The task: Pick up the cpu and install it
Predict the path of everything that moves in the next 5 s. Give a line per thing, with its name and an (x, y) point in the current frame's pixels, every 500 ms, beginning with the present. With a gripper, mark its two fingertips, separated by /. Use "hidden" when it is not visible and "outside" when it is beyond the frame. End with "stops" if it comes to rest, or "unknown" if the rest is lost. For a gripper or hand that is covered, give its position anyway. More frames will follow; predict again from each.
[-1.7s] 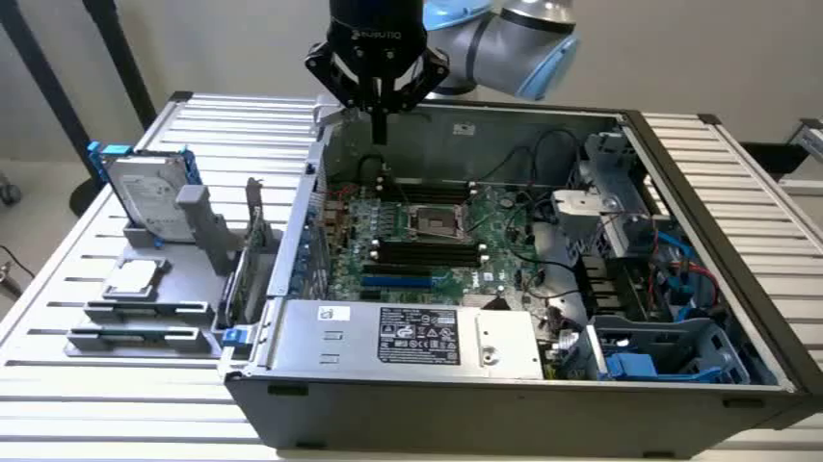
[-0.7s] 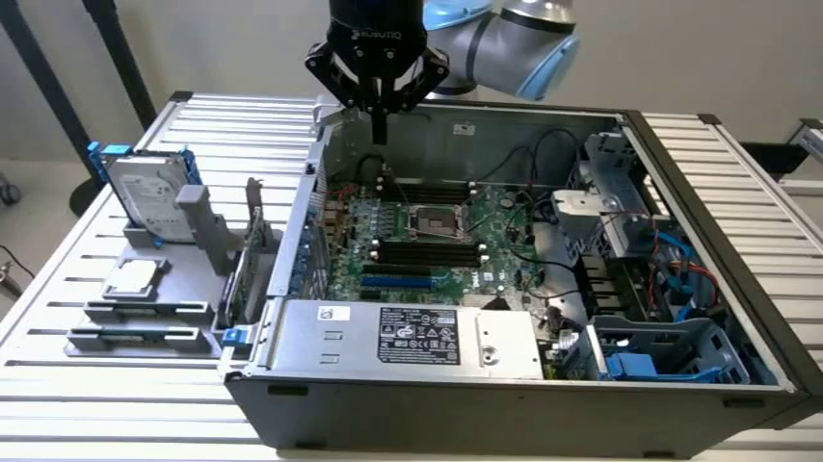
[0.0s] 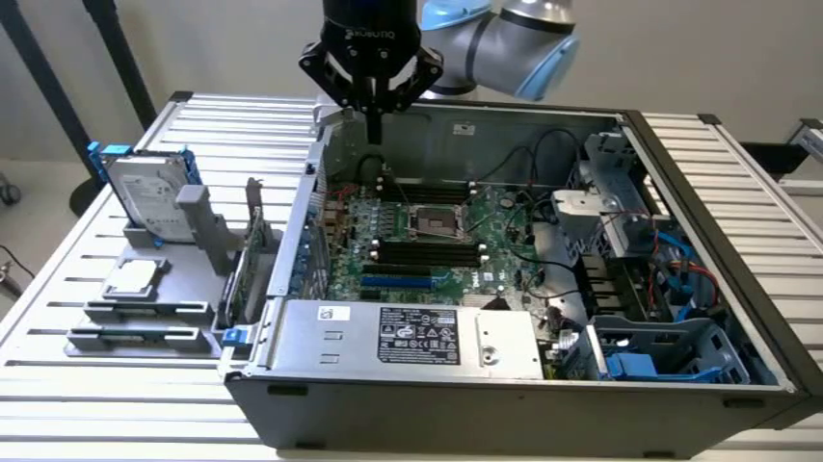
gripper: (376, 140)/(376, 140) (354, 141)/(353, 141) (332, 142)/(331, 142) (310, 143)/(310, 143) (290, 146)/(289, 146) (269, 149)/(269, 148) (249, 151)/(248, 151) (228, 152)/(228, 152) (207, 154)/(207, 154) (187, 155)/(186, 155) (166, 156)/(165, 156)

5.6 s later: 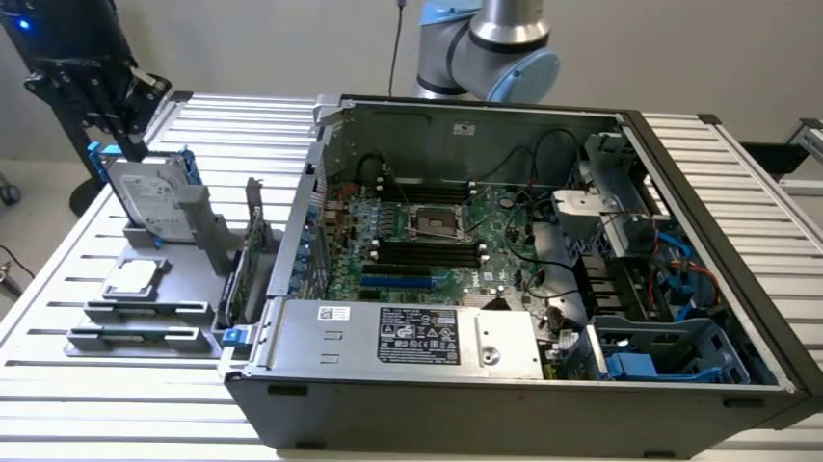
gripper: (140, 158)/(140, 158) (119, 159)/(119, 159) (100, 161)/(99, 161) (93, 162)/(93, 162) (92, 162)/(92, 162) (92, 163)/(91, 163) (92, 163)/(91, 163) (92, 163)/(91, 163) (95, 163)/(88, 163) (105, 164)/(78, 163) (112, 173)/(70, 171)

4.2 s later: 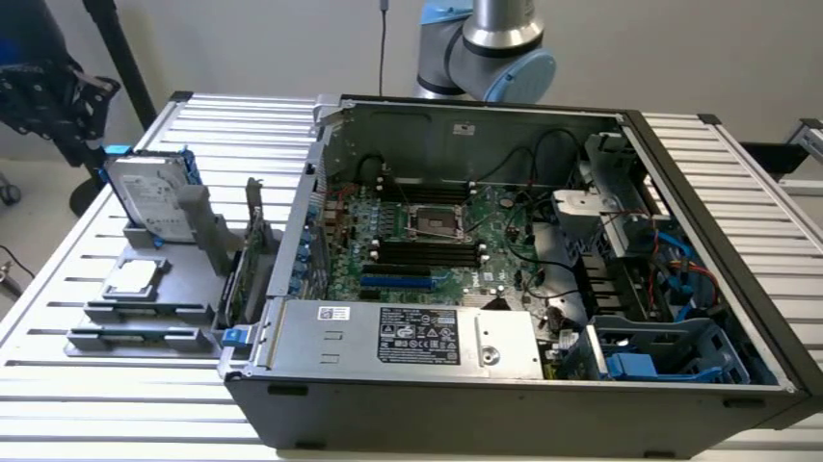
gripper: (98, 163)/(85, 163) (109, 166)/(73, 165) (113, 178)/(66, 176) (112, 191)/(65, 189) (112, 203)/(64, 202) (117, 212)/(62, 211) (123, 219)/(69, 217) (129, 224)/(76, 223) (134, 229)/(82, 227) (138, 232)/(88, 231) (142, 236)/(92, 234)

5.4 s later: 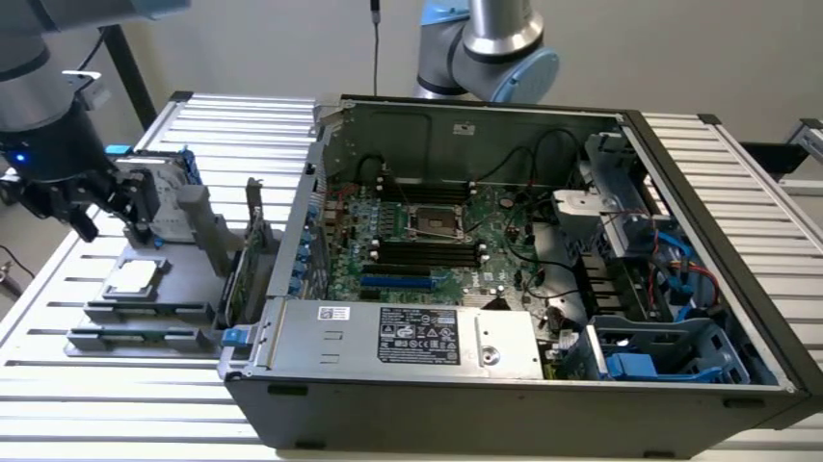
gripper: (145, 240)/(96, 238) (147, 245)/(99, 243) (149, 249)/(101, 248) (150, 254)/(103, 253) (152, 259)/(105, 257) (153, 263)/(106, 262) (155, 268)/(109, 266) (154, 271)/(108, 270) stops

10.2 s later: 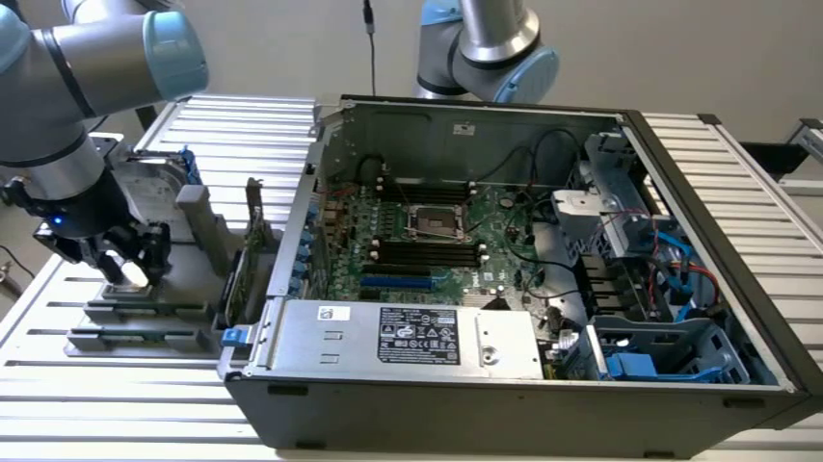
silver square CPU: (134, 276) (134, 276) (131, 272) (124, 261) (117, 250) (111, 240) (107, 226) (104, 212) (101, 199) (98, 185) (102, 166)
gripper: (156, 279)/(117, 278) (155, 279)/(119, 278) (154, 278)/(118, 276) (147, 268)/(111, 267) (140, 257)/(102, 255) (132, 245)/(93, 243) (124, 232)/(83, 230) (118, 218)/(76, 217) (120, 204)/(76, 202) (124, 188)/(78, 187) (130, 172)/(82, 170)

